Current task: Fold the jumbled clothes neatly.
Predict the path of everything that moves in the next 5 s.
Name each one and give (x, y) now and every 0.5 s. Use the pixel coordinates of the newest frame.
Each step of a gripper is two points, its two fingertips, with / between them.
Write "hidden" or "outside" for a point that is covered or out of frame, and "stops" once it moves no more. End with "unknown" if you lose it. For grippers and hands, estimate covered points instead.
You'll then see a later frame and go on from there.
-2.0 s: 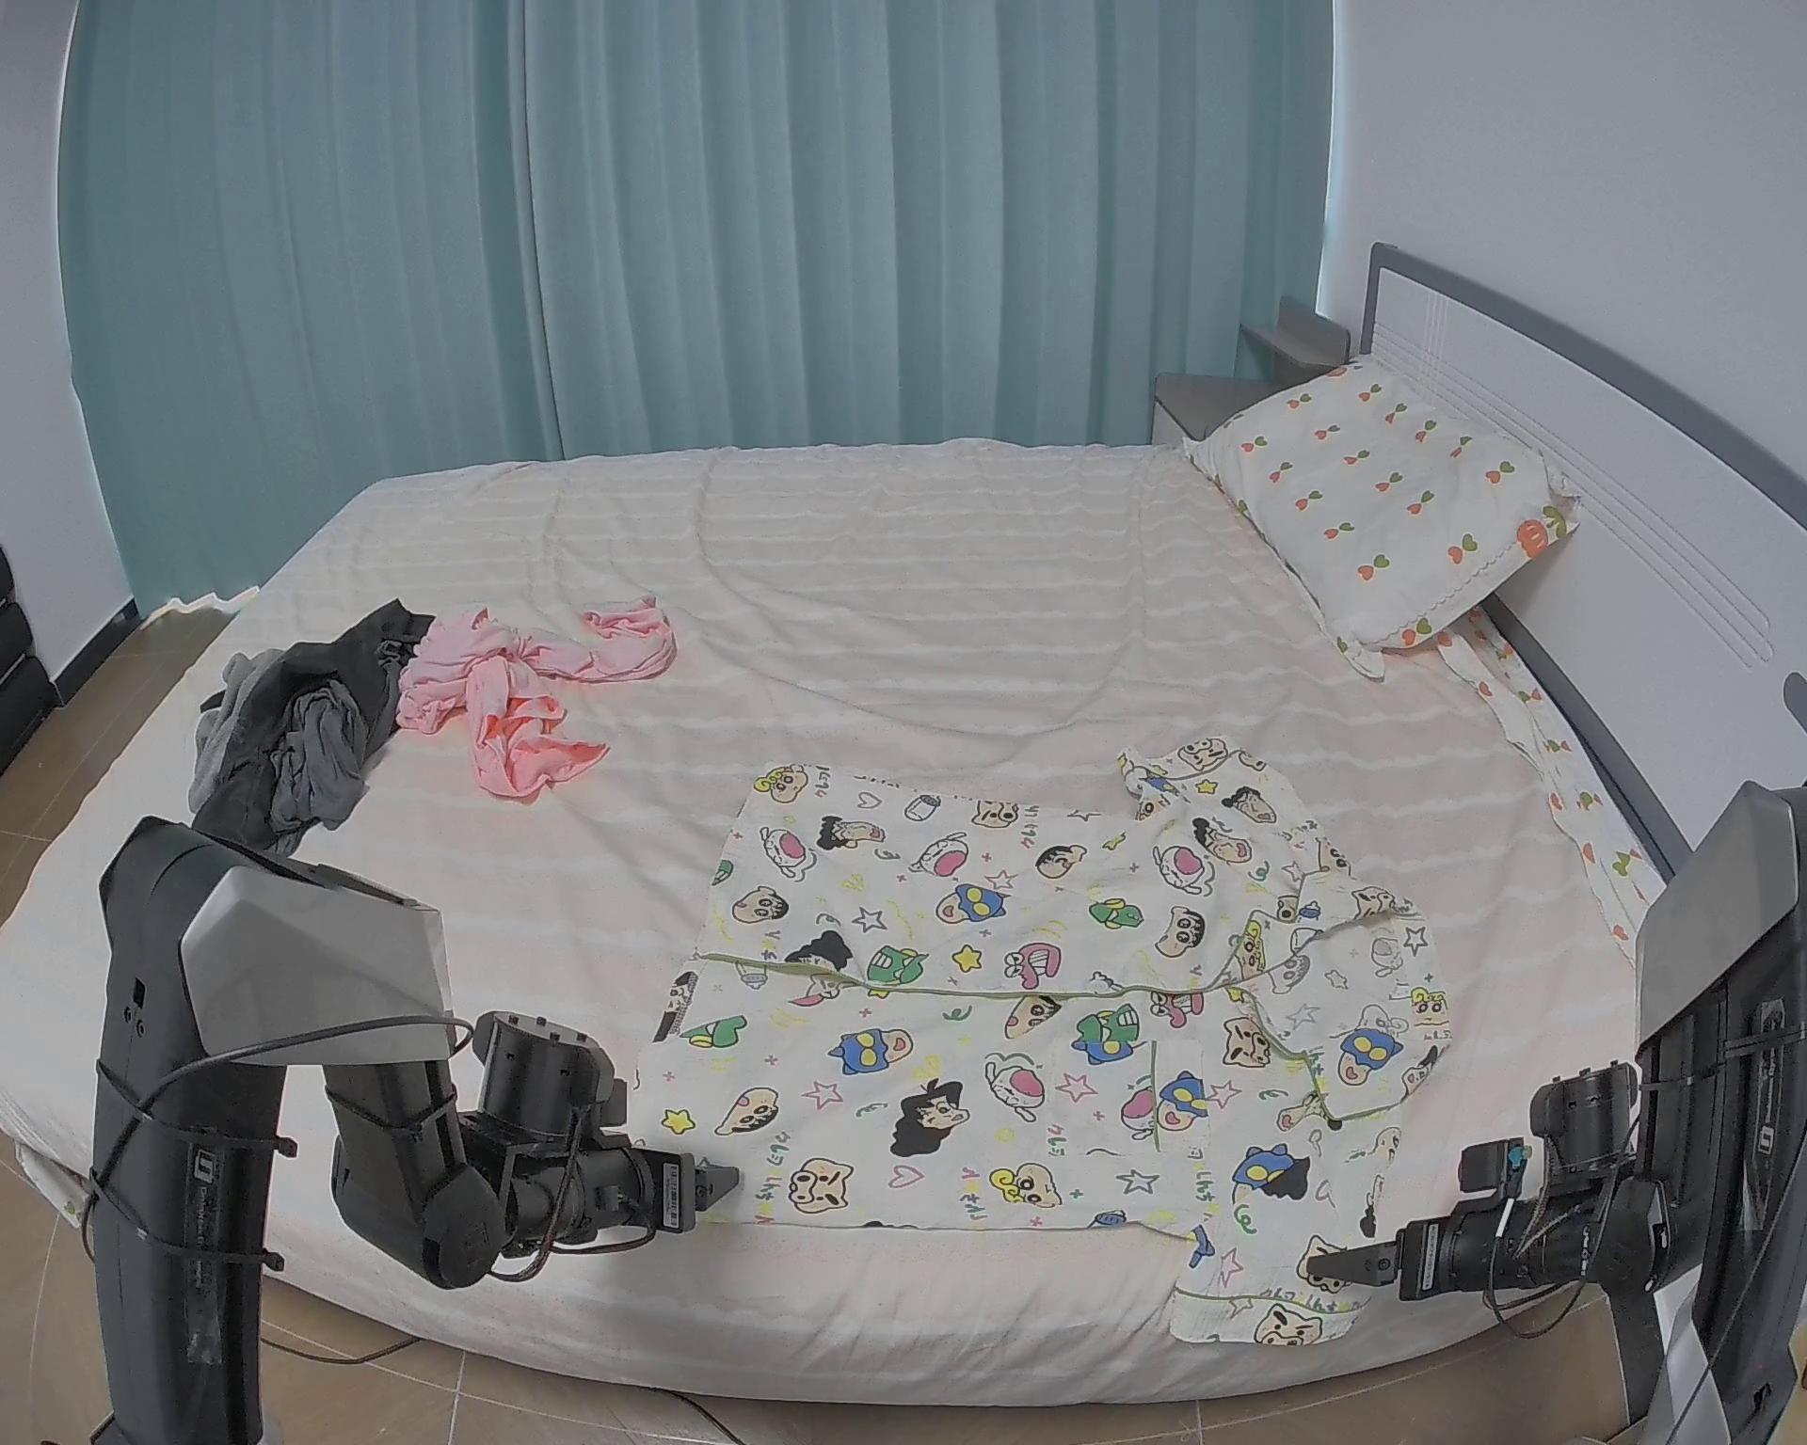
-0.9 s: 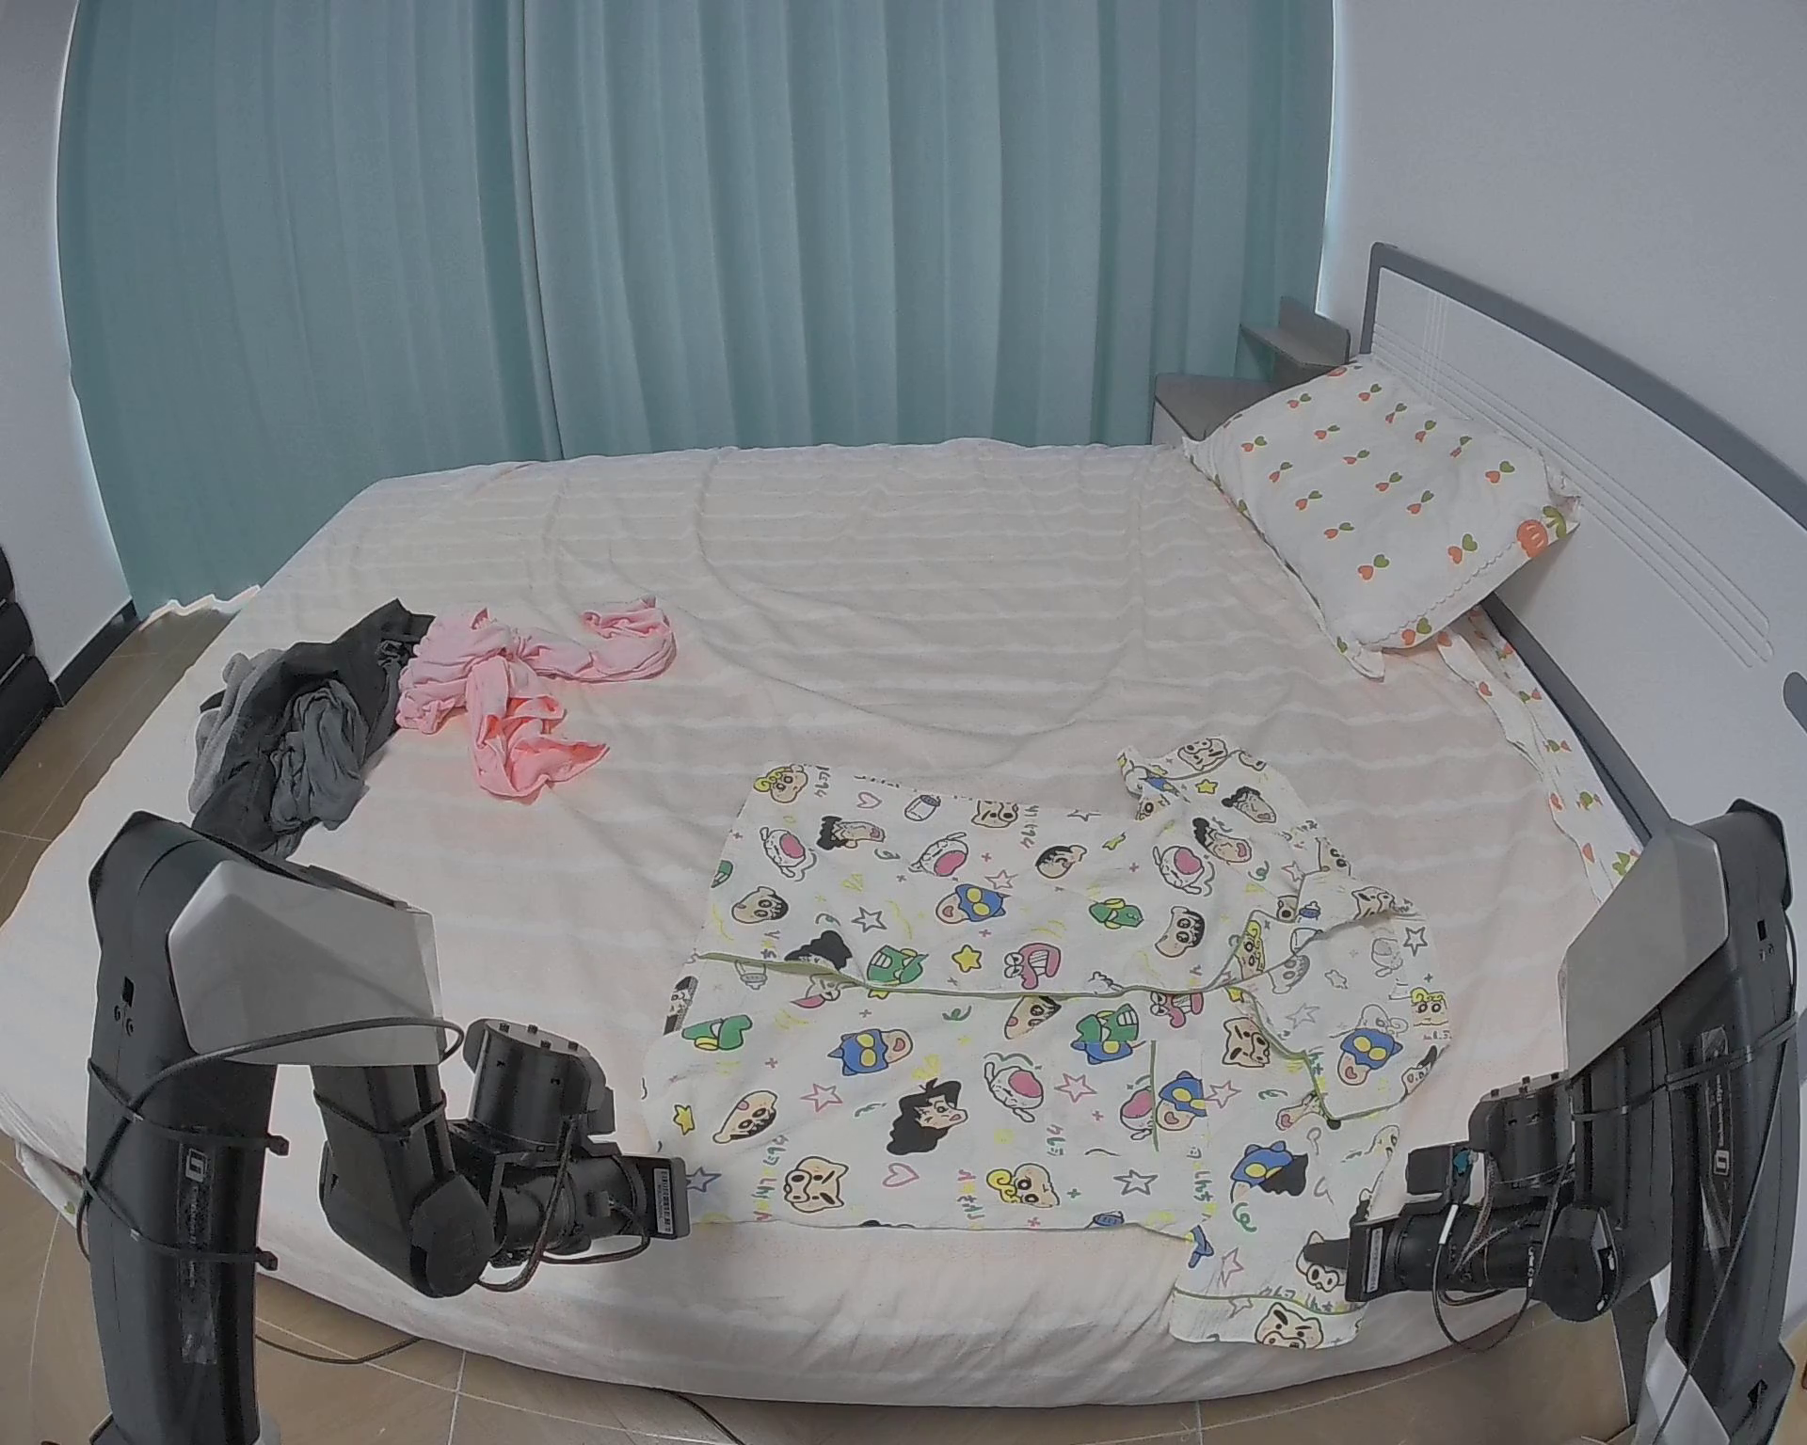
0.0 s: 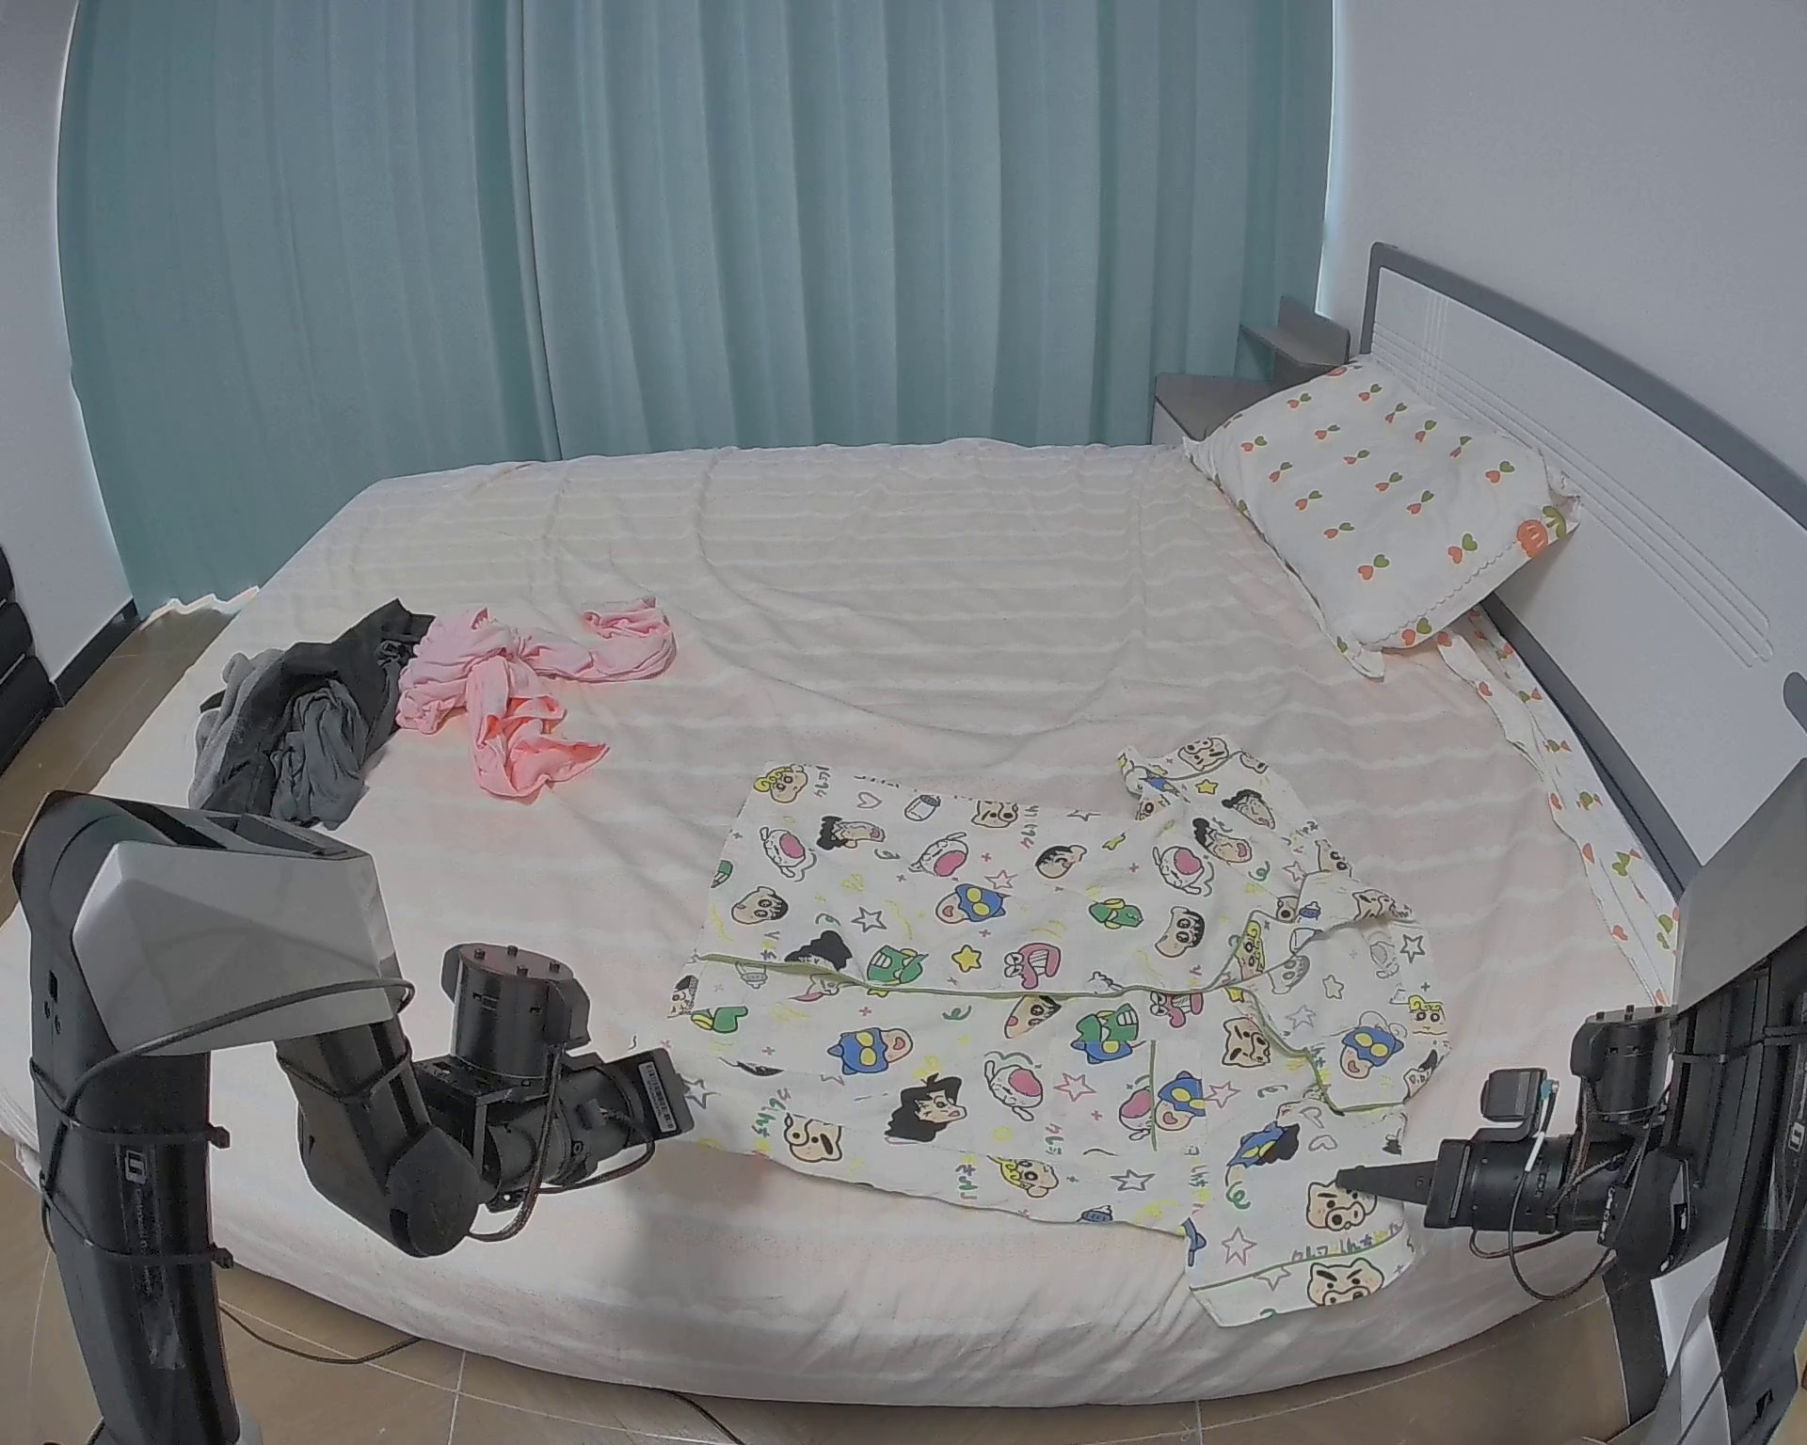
white cartoon-print pajama shirt: (1076, 1005) (1079, 985) (1076, 957) (1071, 940) (1069, 934) (1067, 931) (1067, 934) (1067, 955) (1070, 991) (1067, 1010) (999, 1019)
robot's left gripper: (672, 1078)/(677, 1077) (677, 1036)/(682, 1034) (684, 956)/(689, 953) (708, 917)/(712, 914) (726, 920)/(730, 917) (687, 942)/(770, 863) (632, 934)/(709, 840) (585, 1024)/(652, 903) (596, 1096)/(641, 955) (613, 1111)/(662, 969) (607, 1118)/(663, 984)
robot's right gripper: (1342, 1167)/(1345, 1167) (1343, 1093)/(1346, 1094) (1347, 1017)/(1349, 1018) (1355, 957)/(1358, 959) (1351, 921)/(1353, 923) (1329, 907)/(1378, 942) (1401, 875)/(1452, 929) (1394, 855)/(1436, 939) (1374, 884)/(1414, 967) (1367, 889)/(1408, 972) (1360, 899)/(1403, 980)

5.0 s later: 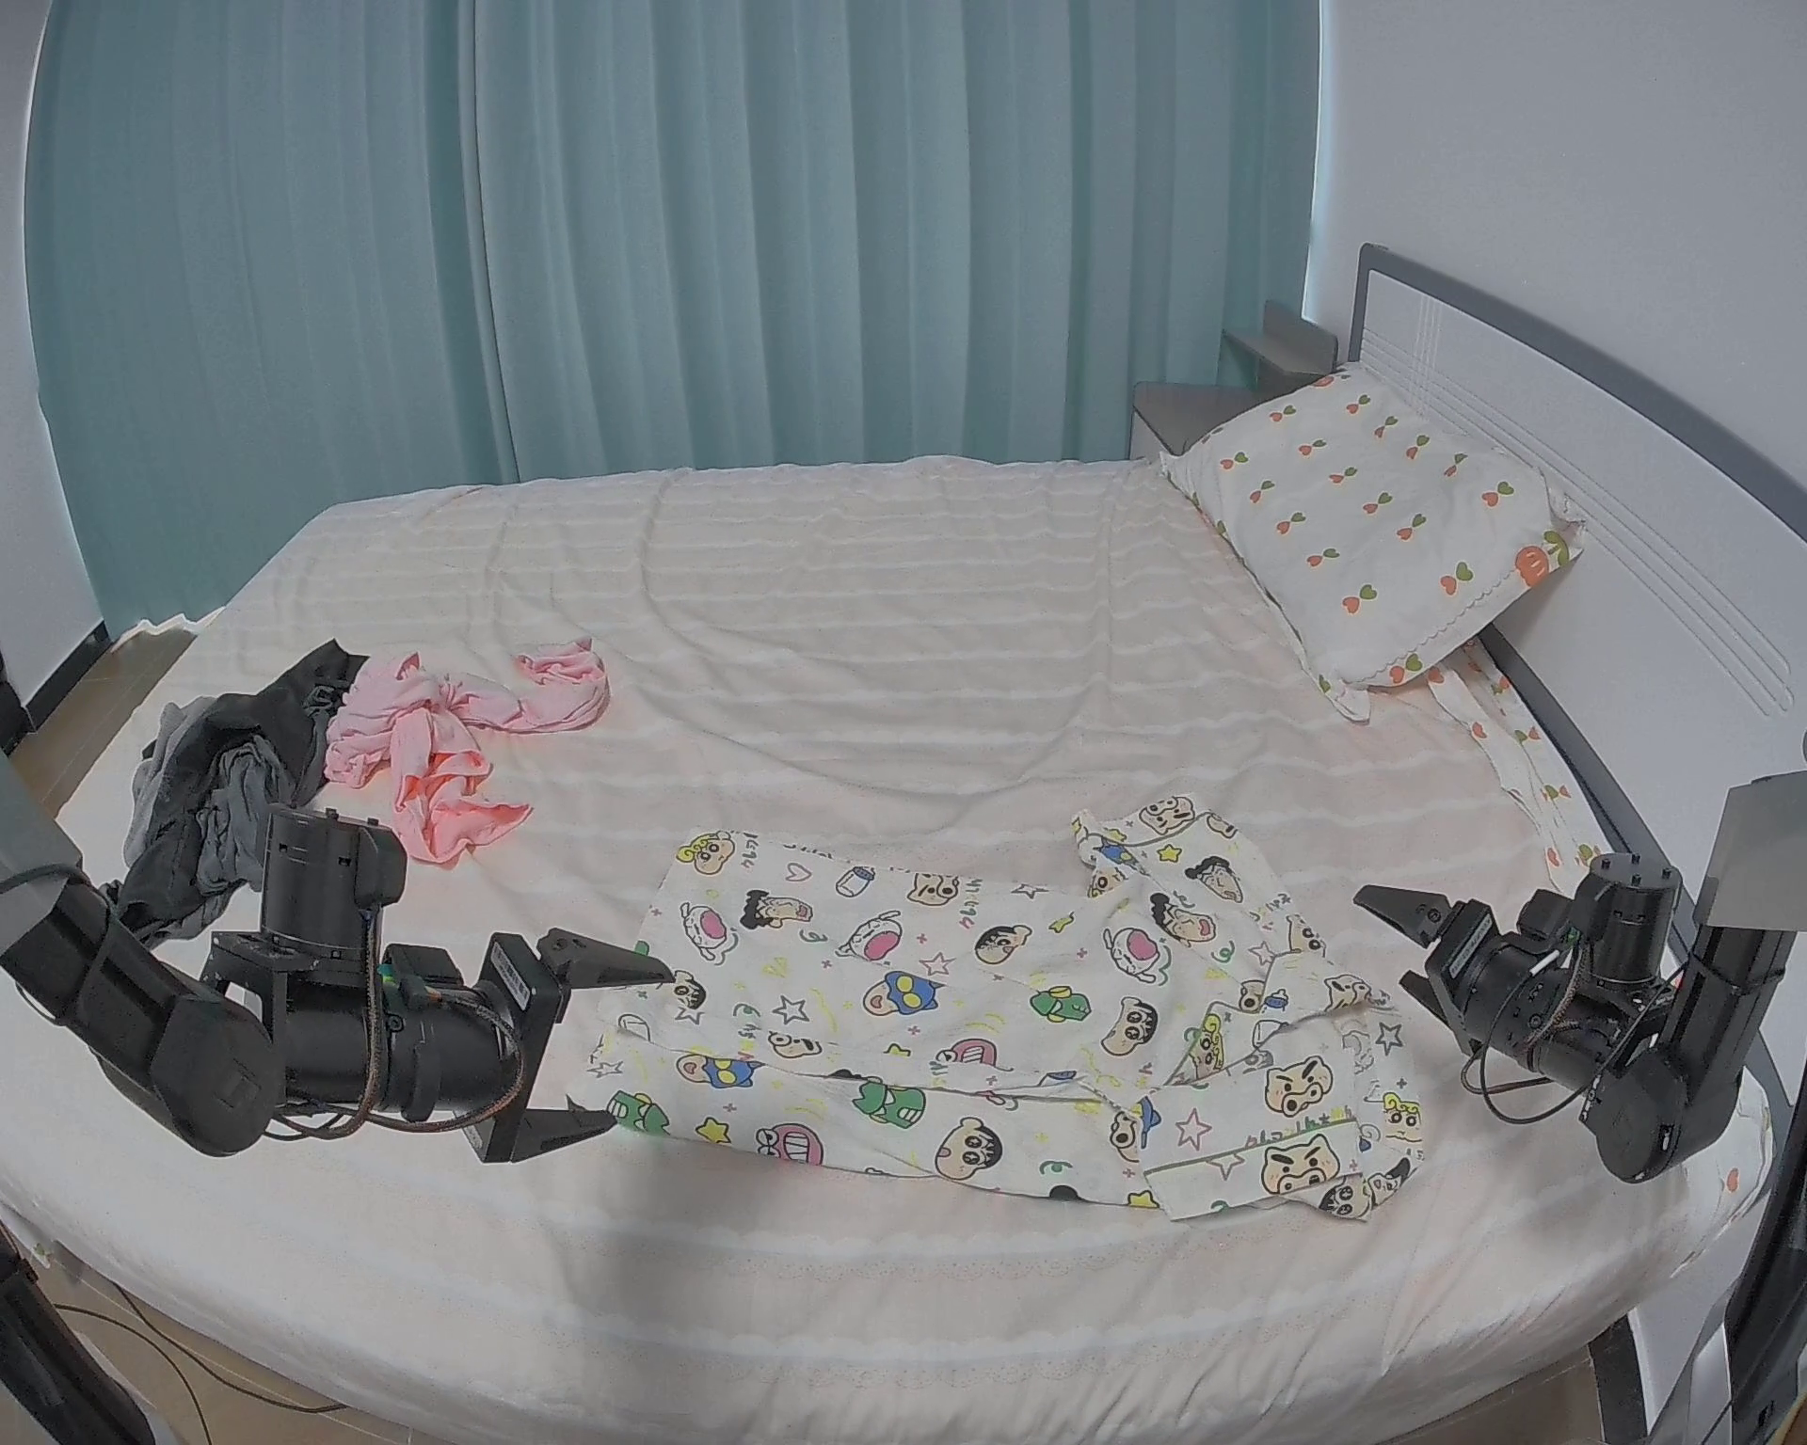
robot's left gripper: (607, 1118)/(663, 984) (620, 1158)/(708, 1056) (627, 1172)/(714, 1073) (627, 1174)/(715, 1075) (625, 1172)/(712, 1074) (626, 1176)/(713, 1078) (626, 1176)/(713, 1079) (625, 1175)/(712, 1078) (627, 1171)/(713, 1074) (604, 1101)/(686, 1006) (588, 1073)/(683, 1001)
robot's right gripper: (1360, 899)/(1403, 980) (1240, 1007)/(1303, 1068) (1118, 1127)/(1201, 1168) (1012, 1071)/(1116, 1120) (1005, 1080)/(1118, 1111) (985, 1111)/(1104, 1134) (997, 1089)/(1115, 1111) (1012, 1037)/(1131, 1058) (1017, 1070)/(1135, 1095) (1079, 998)/(1182, 1048) (1179, 955)/(1260, 1018)

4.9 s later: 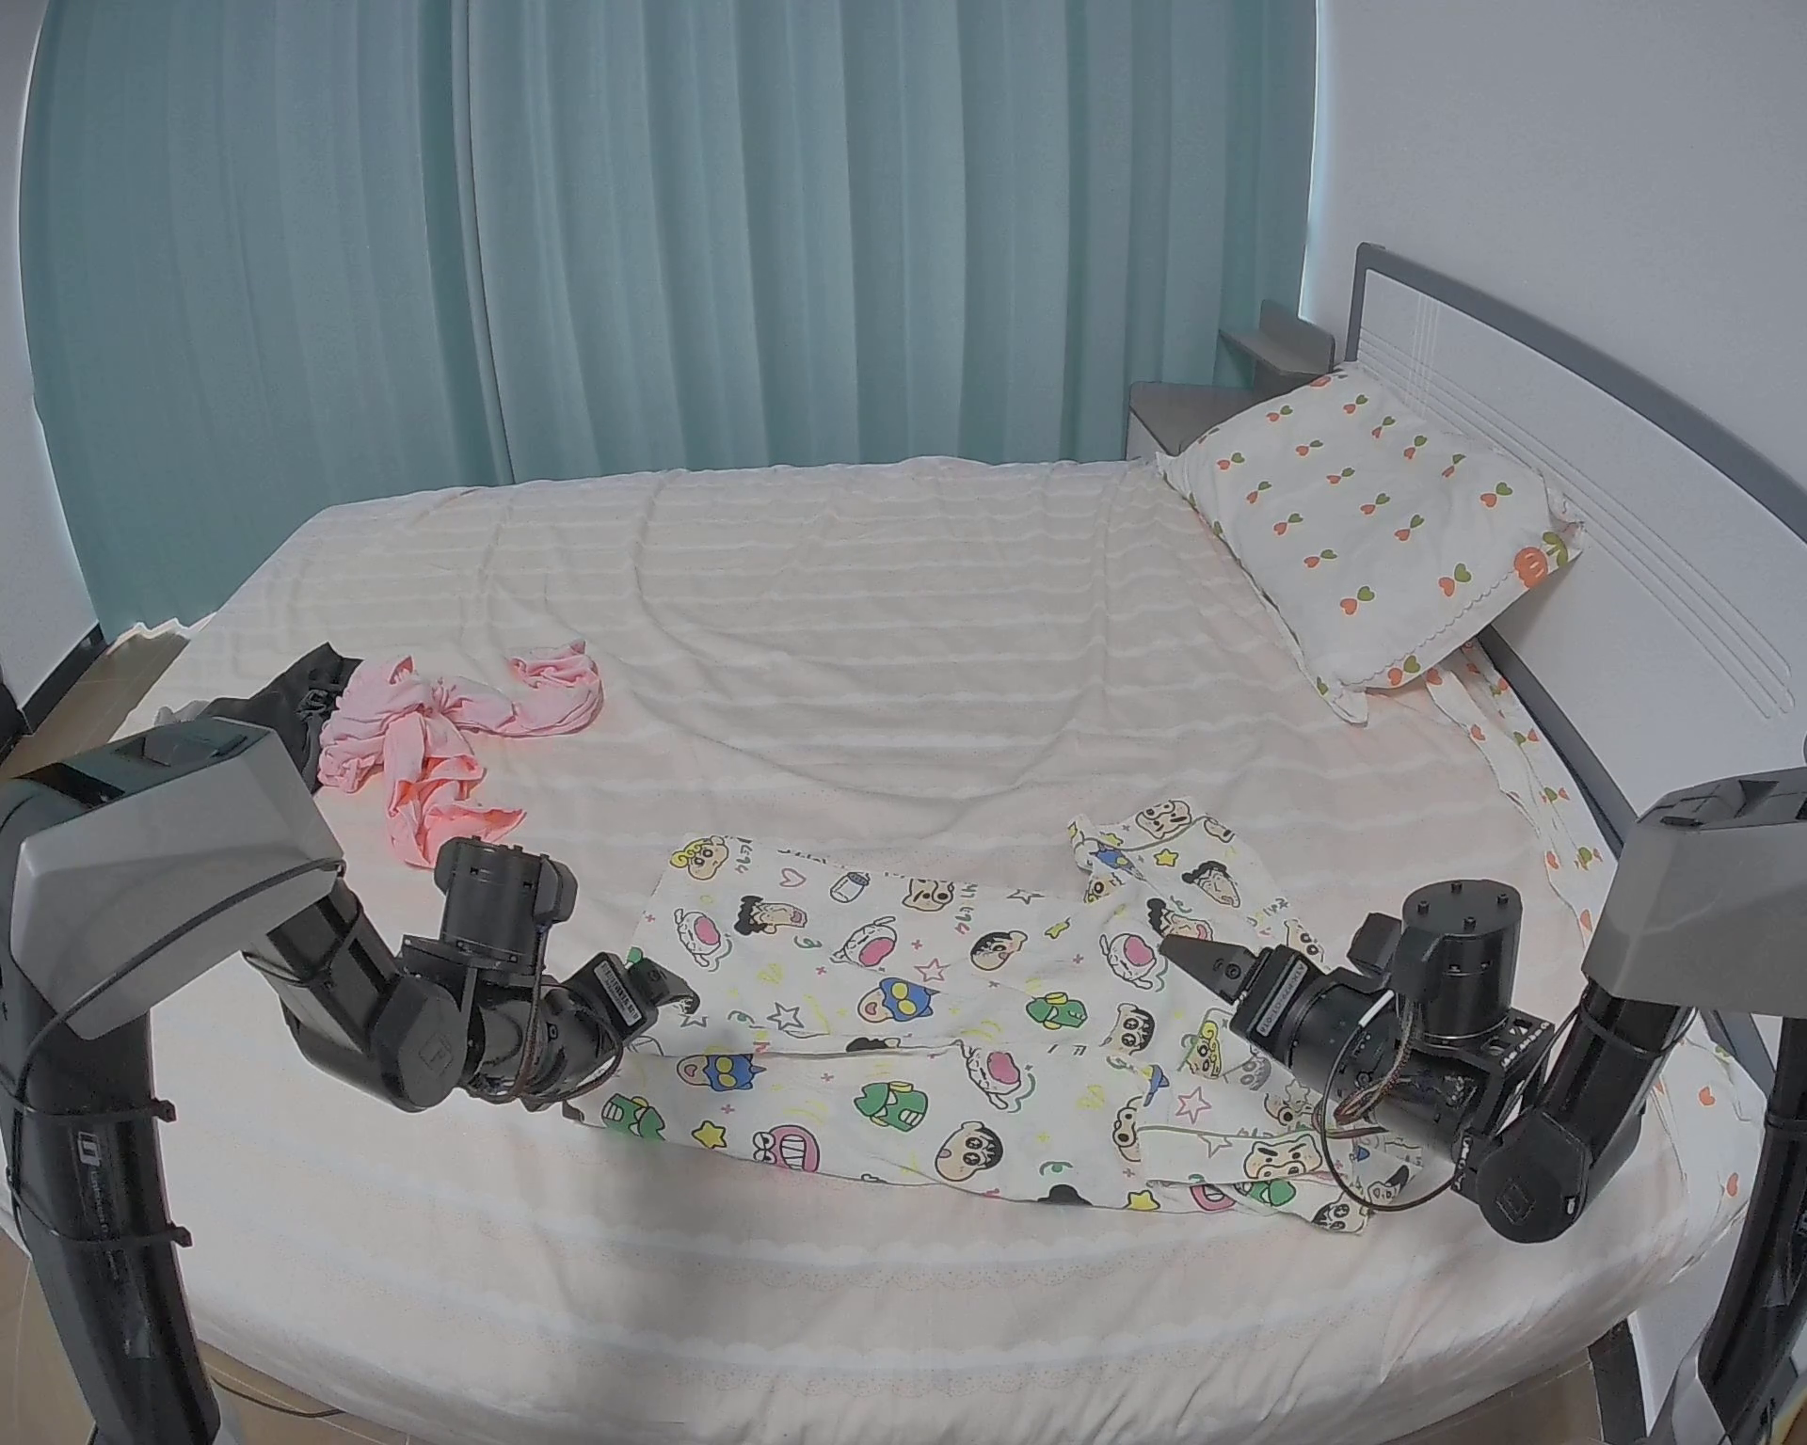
robot's left gripper: (586, 1072)/(680, 998) (610, 1049)/(706, 981) (629, 957)/(710, 872) (605, 976)/(681, 898) (605, 1023)/(695, 989) (598, 1033)/(691, 1012) (589, 1070)/(683, 1066) (580, 1078)/(674, 1072) (603, 1094)/(654, 1091) (614, 1115)/(618, 1115) (587, 1158)/(591, 1159)
robot's right gripper: (1175, 948)/(1257, 1011) (1181, 969)/(1262, 1031) (1185, 967)/(1265, 1030) (1186, 969)/(1264, 1031) (1185, 984)/(1262, 1043) (1184, 989)/(1262, 1048) (1184, 992)/(1261, 1051) (1182, 994)/(1260, 1052) stops

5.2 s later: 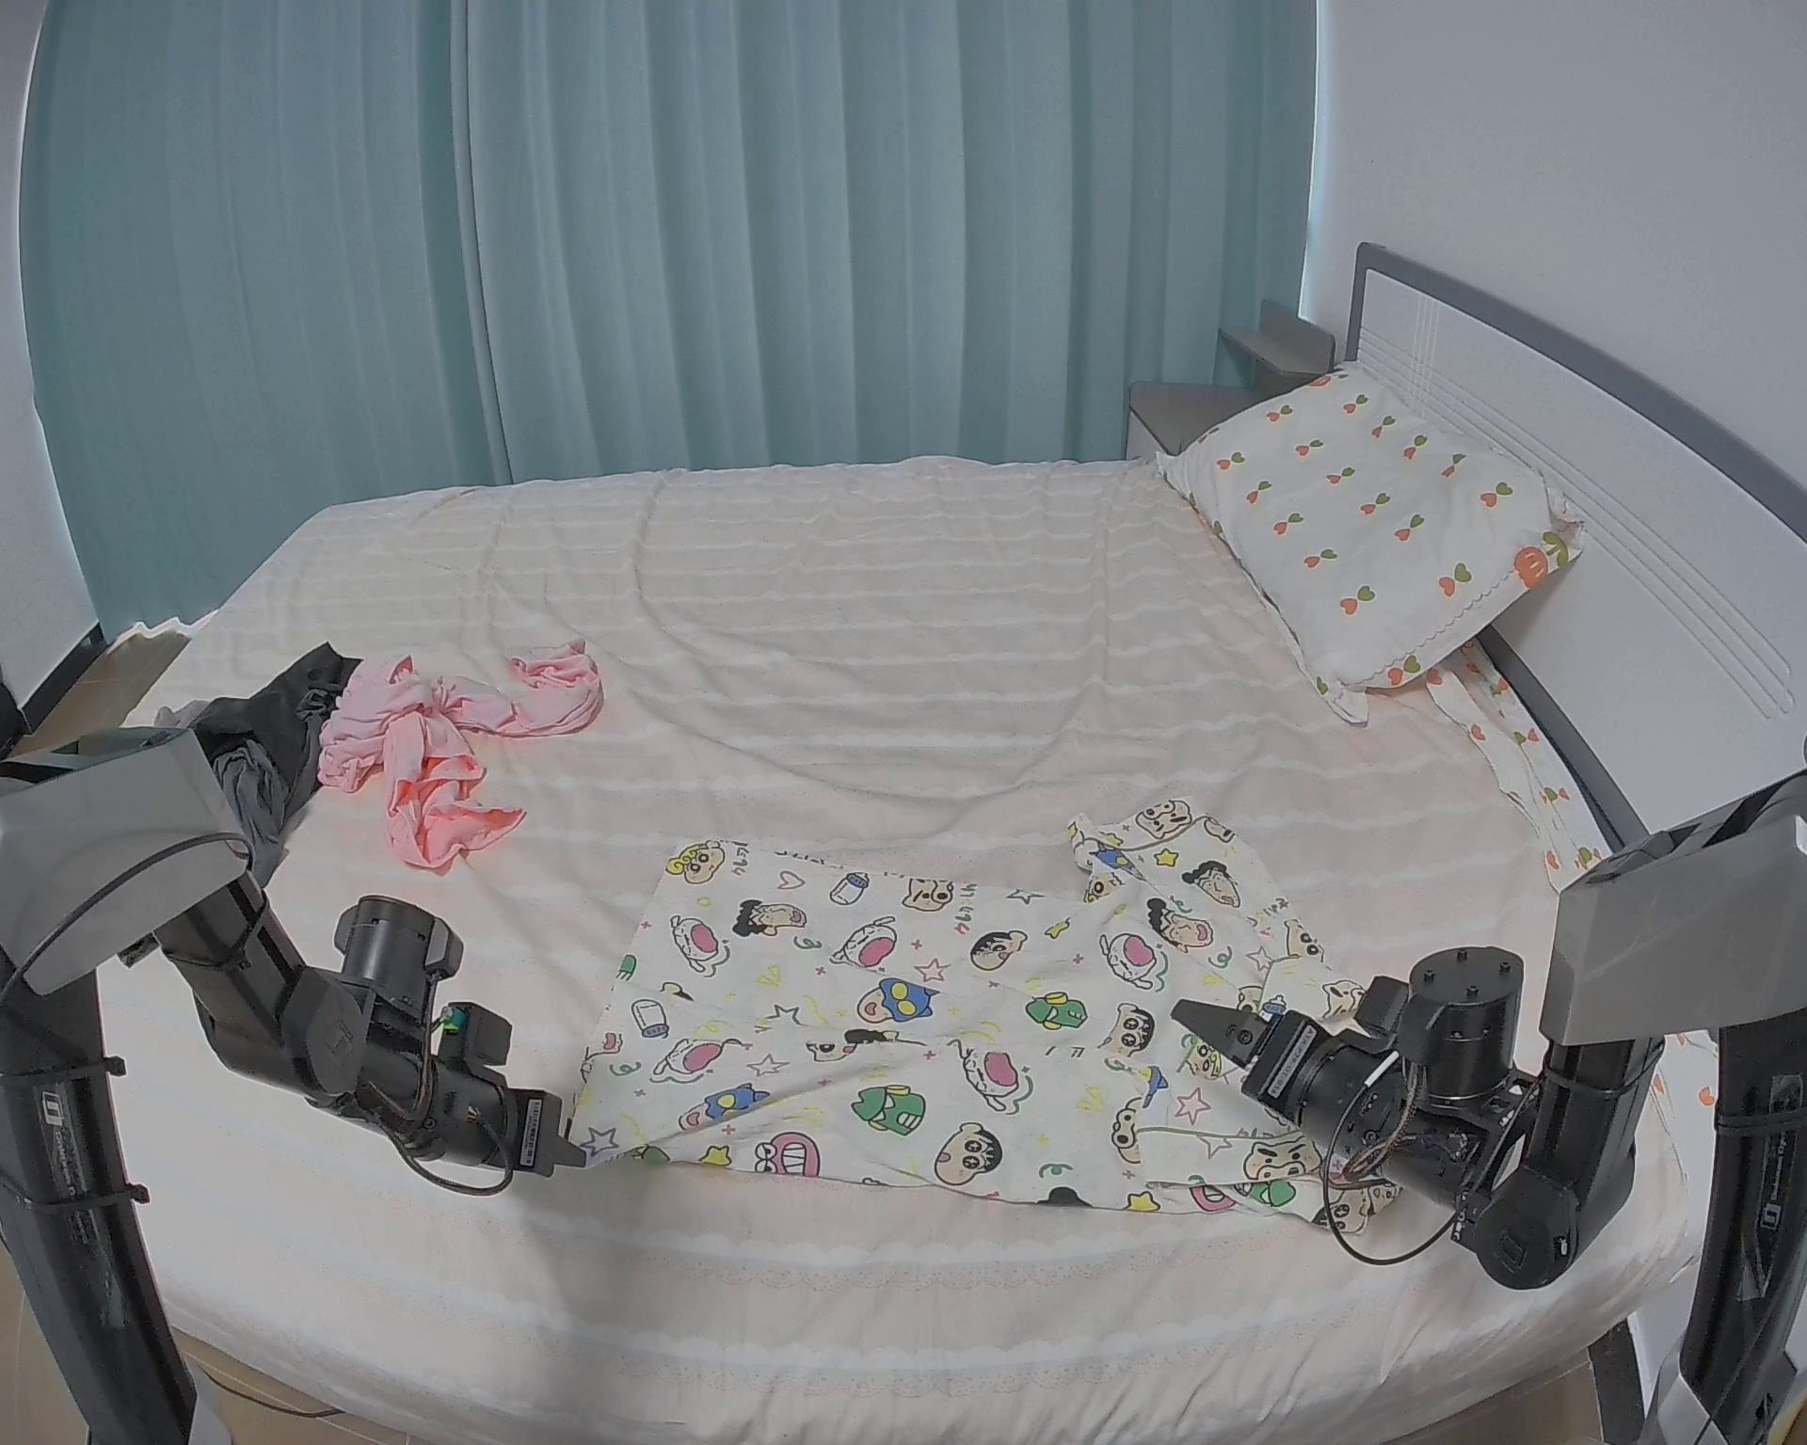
robot's left gripper: (574, 1161)/(578, 1161) (556, 1174)/(561, 1174) (544, 1159)/(548, 1160) (530, 1167)/(535, 1168) (531, 1164)/(536, 1164) (531, 1165)/(535, 1166) (531, 1168)/(535, 1168) (514, 1160)/(554, 1164) (457, 1072)/(552, 1040) (545, 960)/(639, 907) (596, 961)/(691, 910)
robot's right gripper: (1183, 1008)/(1261, 1064) (1182, 1011)/(1261, 1067) (1227, 1004)/(1305, 1052) (1256, 1082)/(1342, 1116) (1253, 1096)/(1335, 1129) (1297, 1104)/(1301, 1105) (1314, 1051)/(1318, 1054) (1291, 1057)/(1333, 1080) (1315, 988)/(1388, 1032) (1312, 973)/(1386, 1017) (1301, 980)/(1376, 1022)

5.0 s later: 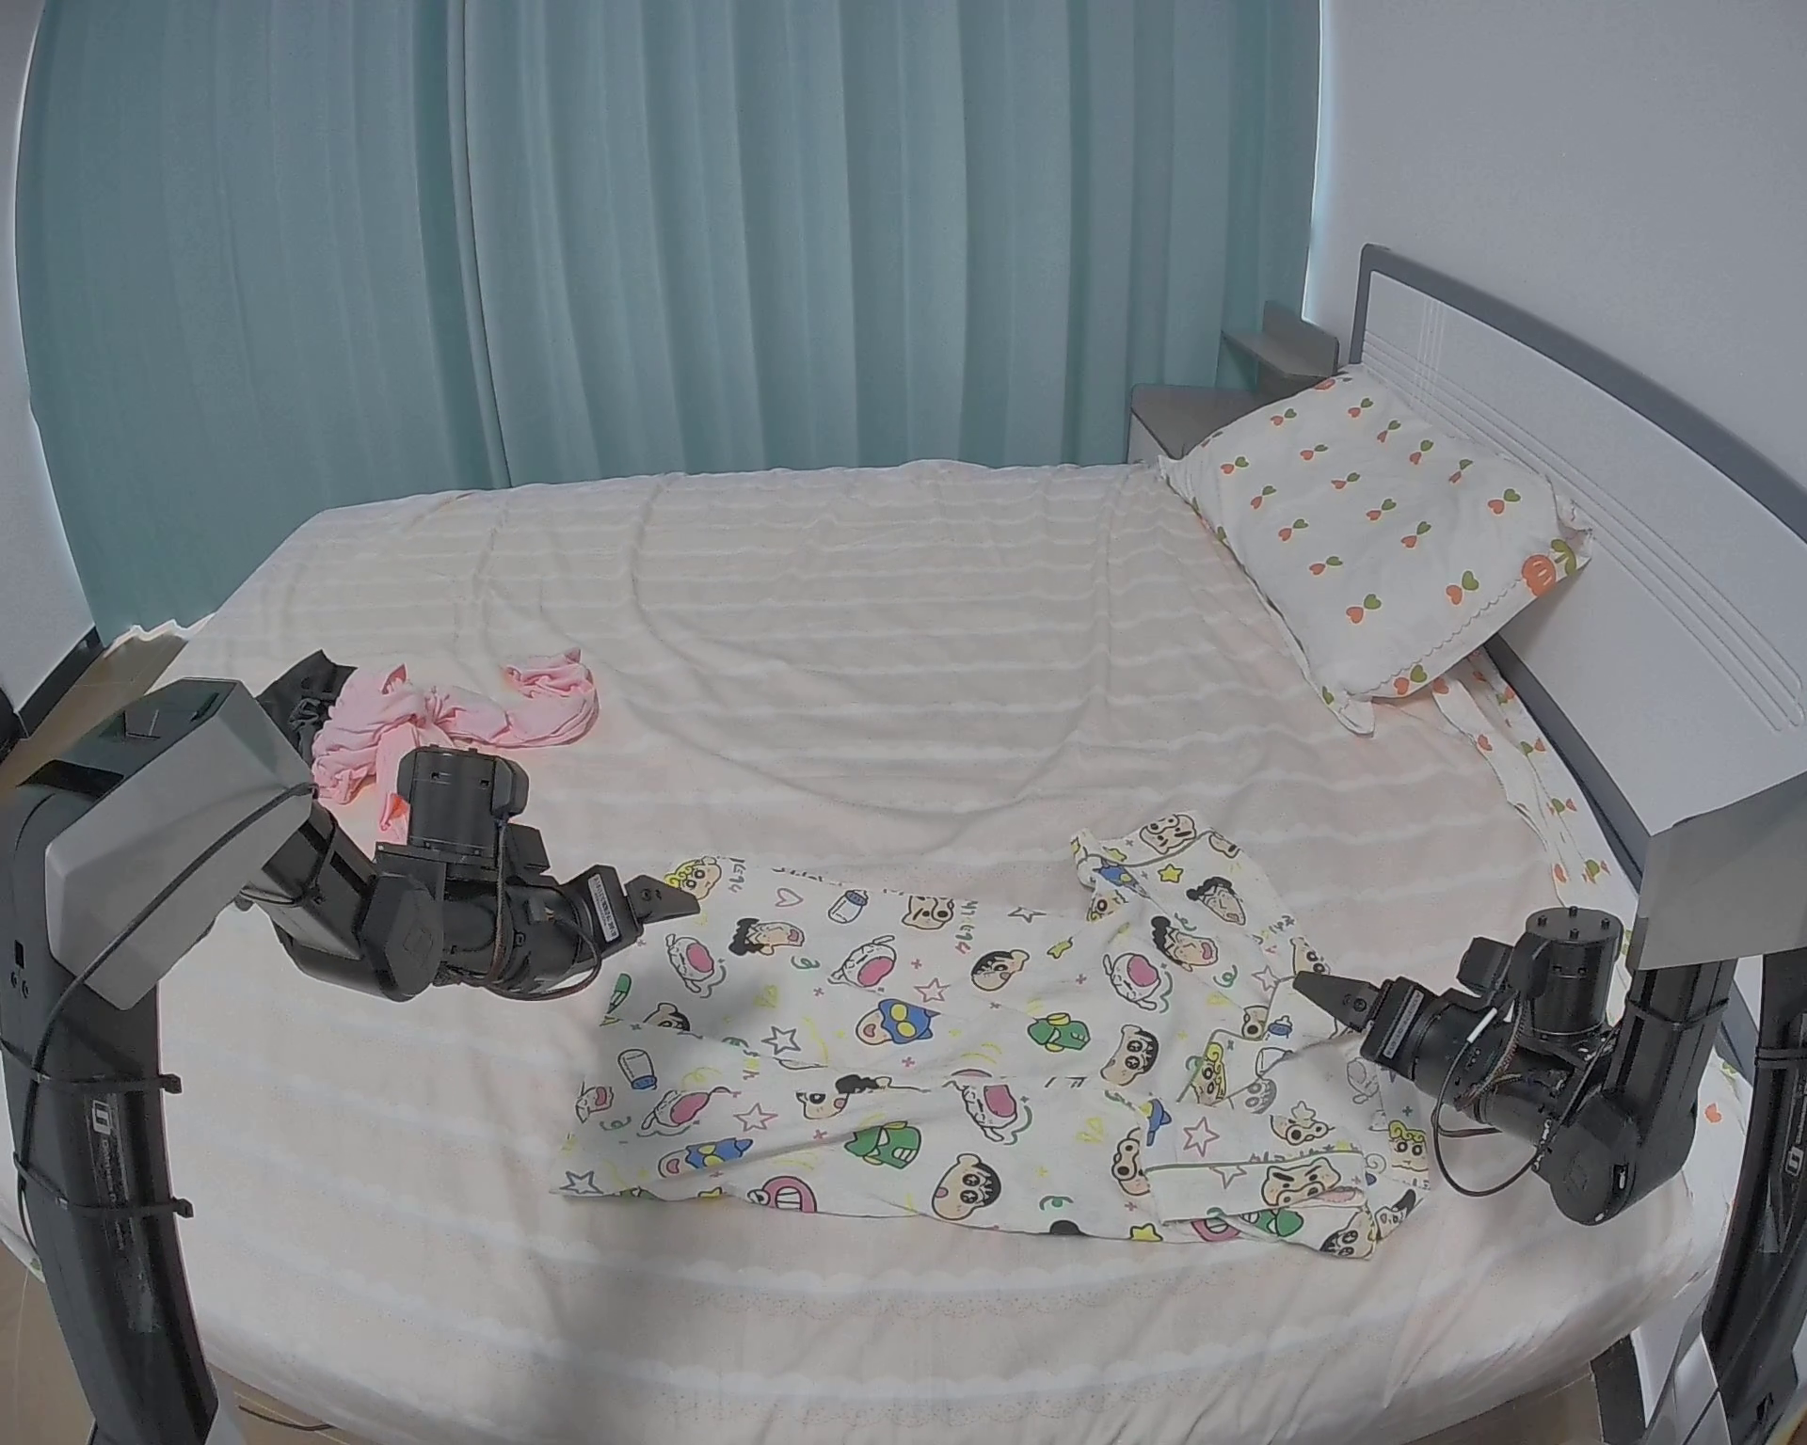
robot's left gripper: (596, 961)/(691, 910) (611, 932)/(704, 885) (638, 906)/(728, 862) (654, 931)/(746, 889) (634, 920)/(726, 877) (667, 907)/(695, 894) (671, 875)/(675, 872) (654, 847)/(658, 844) (619, 840)/(623, 838) (612, 850)/(616, 847) (609, 861)/(613, 858)
robot's right gripper: (1301, 980)/(1376, 1022) (1289, 990)/(1365, 1031) (1272, 1005)/(1352, 1043) (1268, 1010)/(1348, 1047) (1268, 1008)/(1348, 1046) (1266, 1000)/(1346, 1039) (1264, 916)/(1342, 963) (1246, 861)/(1327, 904) (1241, 860)/(1321, 896) (1202, 876)/(1277, 905) (1237, 887)/(1240, 889)

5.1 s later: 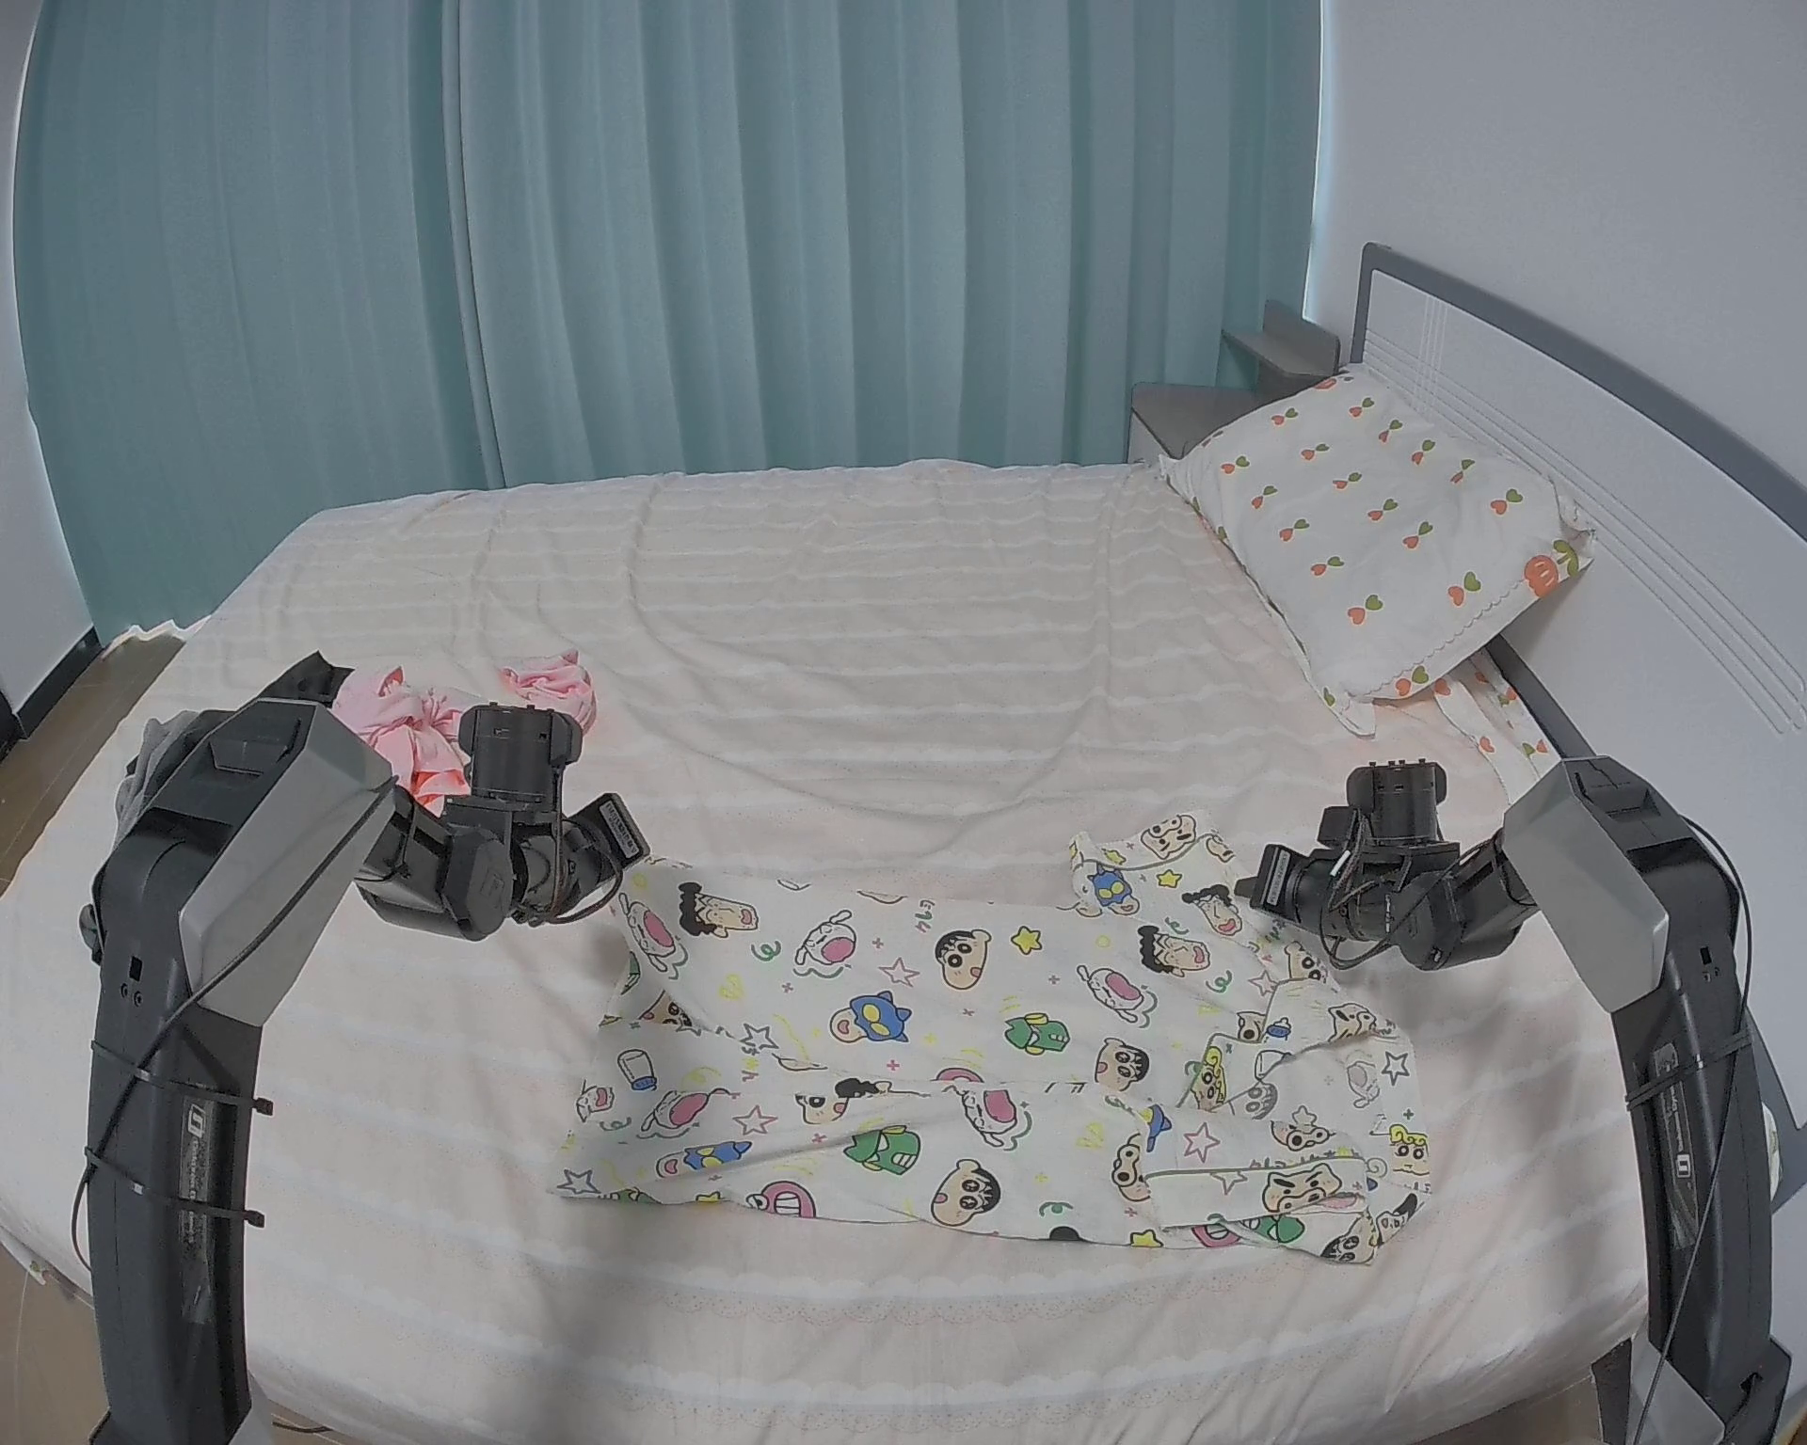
white cartoon-print pajama shirt: (985, 1053) (986, 1055) (987, 1057) (988, 1059) (988, 1062) (988, 1065) (988, 1069) (988, 1082) stops
robot's left gripper: (608, 857)/(612, 854) (600, 871)/(605, 868) (606, 866)/(611, 863) (606, 866)/(611, 864) (604, 868)/(610, 866) (606, 886)/(611, 883) (601, 884)/(607, 881) (583, 881)/(588, 878) (578, 886)/(584, 883) (584, 779)/(589, 776) (575, 840)/(580, 838)
robot's right gripper: (1241, 885)/(1245, 887) (1268, 868)/(1272, 869) (1258, 862)/(1275, 871) (1203, 878)/(1276, 905) (1214, 890)/(1221, 893) (1219, 895)/(1222, 897) (1241, 895)/(1244, 897) (1251, 919)/(1253, 921) (1281, 942)/(1282, 944) (1288, 869)/(1290, 872) (1318, 920)/(1319, 922)

